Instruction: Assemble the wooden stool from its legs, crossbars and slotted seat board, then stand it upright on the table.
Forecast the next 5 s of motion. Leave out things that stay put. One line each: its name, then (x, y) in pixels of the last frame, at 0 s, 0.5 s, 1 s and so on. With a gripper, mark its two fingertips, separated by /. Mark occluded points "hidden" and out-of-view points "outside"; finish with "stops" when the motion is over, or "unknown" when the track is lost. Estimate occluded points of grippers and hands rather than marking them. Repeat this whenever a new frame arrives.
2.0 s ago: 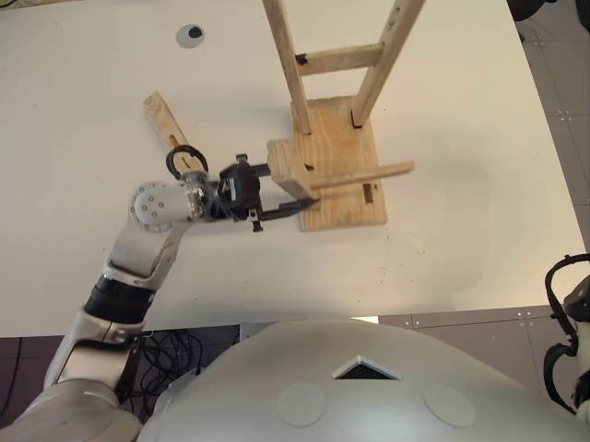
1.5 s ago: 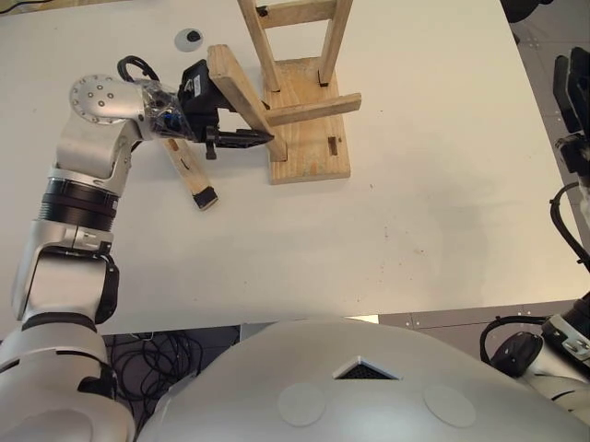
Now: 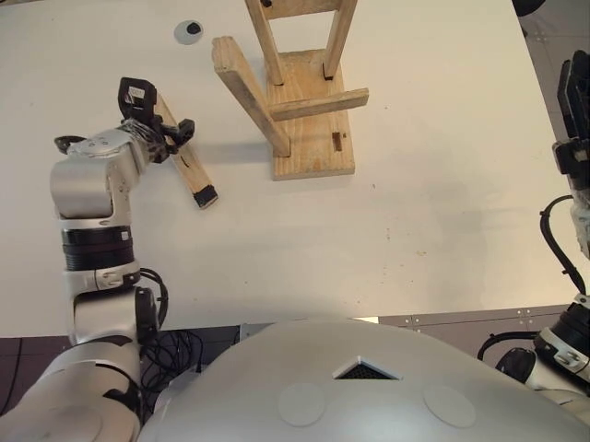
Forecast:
wooden leg with black tip: (181, 150) (159, 133) (157, 107) (235, 45) (284, 8) (298, 7) (347, 22) (401, 58) (404, 75) (398, 80) (393, 87)
left gripper: (190, 131)/(159, 127) (170, 126)/(144, 125) (155, 122)/(132, 122) outside outside outside outside outside outside outside (301, 47)/(279, 38)
right gripper: (580, 51)/(566, 61) (575, 47)/(561, 58) (571, 44)/(557, 55) outside outside outside outside (407, 33)/(428, 31) (390, 80)/(413, 64) (382, 98)/(399, 79) (377, 113)/(389, 90)

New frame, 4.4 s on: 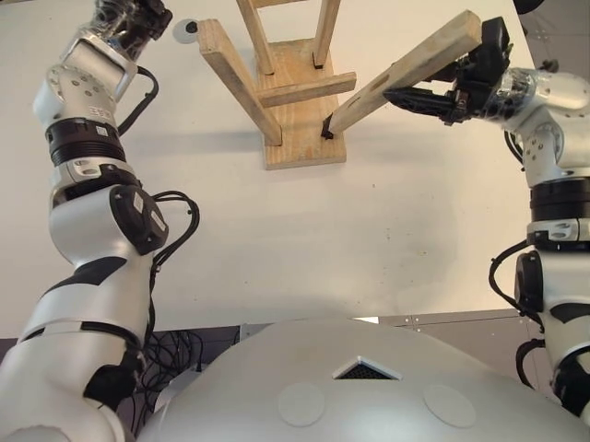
wooden stool assembly: (290, 66) (310, 79) (300, 84) (290, 88) (265, 116) (230, 159) (211, 178) (196, 185) (242, 148) (287, 116) (302, 110)
wooden leg with black tip: (398, 78) (396, 87) (381, 88) (365, 89) (340, 96) (309, 108) (289, 112) (259, 105) (296, 129) (343, 142) (359, 129)
left gripper: outside (301, 51)/(280, 41) (302, 33)/(275, 25) (303, 15)/(270, 8) outside outside outside (69, 162)/(41, 137) (155, 120)/(140, 97) (231, 90)/(219, 70) (262, 87)/(240, 69)
right gripper: (383, 94)/(401, 75) (381, 112)/(392, 91) (365, 117)/(378, 86) (348, 122)/(365, 80) (354, 131)/(369, 95) (374, 143)/(386, 122) (379, 134)/(399, 113) (357, 155)/(378, 133) (326, 154)/(345, 134) (335, 120)/(353, 105) (370, 83)/(388, 73)

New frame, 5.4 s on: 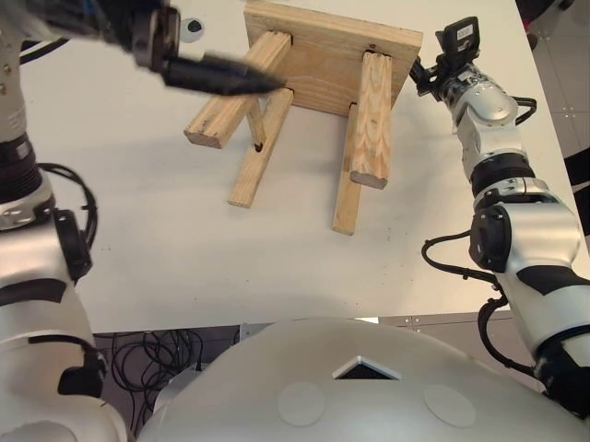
wooden stool assembly: (313, 104) (265, 113) (227, 126) (227, 125) (227, 125) (229, 124) (224, 123) (220, 120) stops
wooden leg with black tip: (372, 119) (284, 146) (192, 168) (190, 165) (190, 165) (193, 164) (185, 162) (180, 161) stops
left gripper: (287, 85)/(256, 68) (185, 142)/(197, 87) (235, 144)/(256, 99) (227, 100)/(232, 37) (42, 13)/(28, 4) (116, 152)/(88, 134) (150, 150)/(129, 147) (168, 140)/(138, 127) (119, 105)/(80, 90) (73, 112)/(38, 118) (89, 141)/(57, 150)
right gripper: (398, 53)/(416, 48) (353, 98)/(368, 69) (307, 117)/(322, 87) (354, 113)/(376, 88) (367, 111)/(392, 89) (364, 118)/(388, 98) (302, 147)/(316, 110) (325, 143)/(344, 113) (359, 116)/(362, 64) (324, 108)/(288, 76) (309, 112)/(269, 87)

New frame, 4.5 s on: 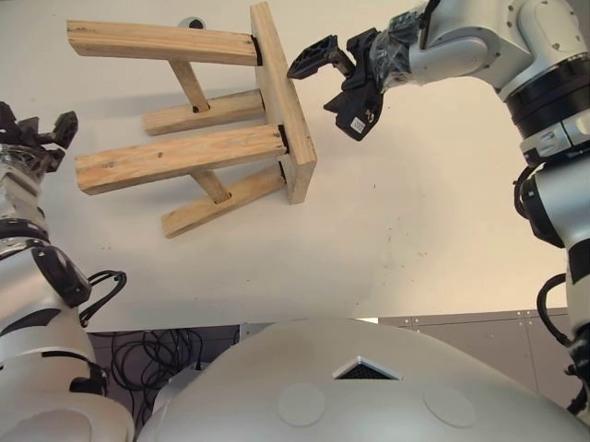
wooden stool assembly: (218, 120) (218, 120) (213, 114) (267, 81) (269, 63) (267, 80) (268, 85) (268, 86) (268, 87) (268, 87) (273, 89)
wooden leg with black tip: (179, 160) (179, 160) (173, 149) (214, 67) (214, 22) (195, 41) (188, 50) (185, 53) (184, 53) (184, 53) (191, 53)
left gripper: (73, 112)/(38, 118) (89, 141)/(57, 150) (90, 149)/(60, 155) (92, 146)/(62, 155) (102, 140)/(72, 150) (119, 138)/(89, 142) (146, 149)/(124, 140) (175, 163)/(164, 139) (217, 186)/(205, 157) (236, 180)/(222, 155) (236, 166)/(223, 145)
right gripper: (324, 108)/(288, 76) (309, 112)/(269, 87) (303, 130)/(271, 117) (311, 127)/(294, 100) (262, 98)/(264, 59) (276, 99)/(275, 28) (317, 110)/(324, 45) (360, 122)/(381, 73) (362, 122)/(385, 76) (374, 113)/(400, 67) (401, 137)/(423, 93)

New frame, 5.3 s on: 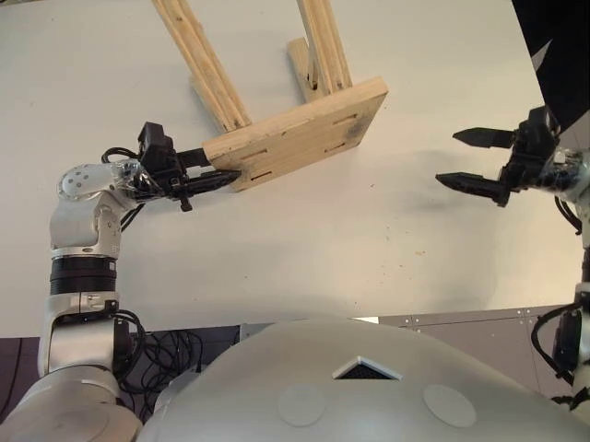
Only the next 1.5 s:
wooden stool assembly: (281, 97) (303, 132) (310, 136) (343, 53)
wooden leg with black tip: (199, 59) (230, 80) (240, 80) (277, 34)
left gripper: (242, 172)/(230, 152) (248, 208)/(237, 182) (252, 207)/(242, 180) (253, 45)/(237, 43)
right gripper: (435, 176)/(452, 135) (406, 177)/(425, 131) (382, 192)/(395, 155) (444, 39)/(454, 38)

